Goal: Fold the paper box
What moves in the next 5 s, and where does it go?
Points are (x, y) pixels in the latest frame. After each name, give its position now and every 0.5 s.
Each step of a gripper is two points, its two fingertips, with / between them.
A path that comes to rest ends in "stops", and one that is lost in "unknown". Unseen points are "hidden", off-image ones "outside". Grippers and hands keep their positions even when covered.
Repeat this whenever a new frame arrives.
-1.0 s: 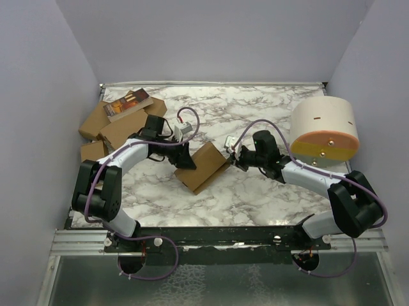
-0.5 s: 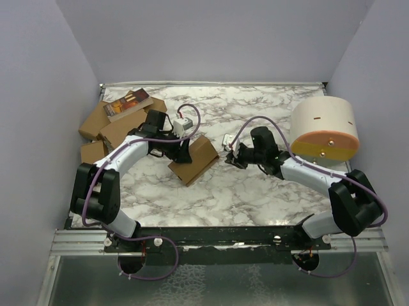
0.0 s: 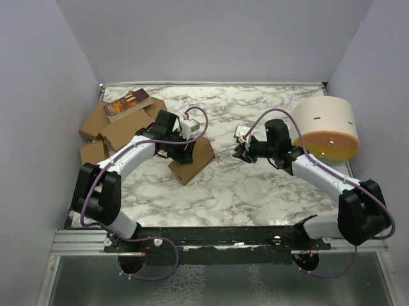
brown paper box: (192, 161) (197, 162) (199, 158) (188, 146) (185, 141) (190, 142) (198, 144) stops
robot's left gripper: (185, 156)/(192, 161) (191, 158)/(199, 165) (193, 154)/(201, 160) (180, 139)/(189, 144) (178, 134)/(187, 139) (182, 133)/(200, 142) (186, 132)/(206, 139) (172, 126)/(190, 130) (153, 84)/(175, 89) (149, 72)/(172, 78) (148, 75)/(172, 81)
robot's right gripper: (233, 155)/(234, 150) (235, 155)/(236, 150) (237, 153)/(238, 148) (239, 152)/(240, 147) (239, 152)/(241, 147) (239, 152)/(241, 147) (243, 150)/(245, 145) (248, 147)/(256, 129) (266, 84)/(290, 62) (279, 64)/(309, 48) (284, 67)/(315, 56)

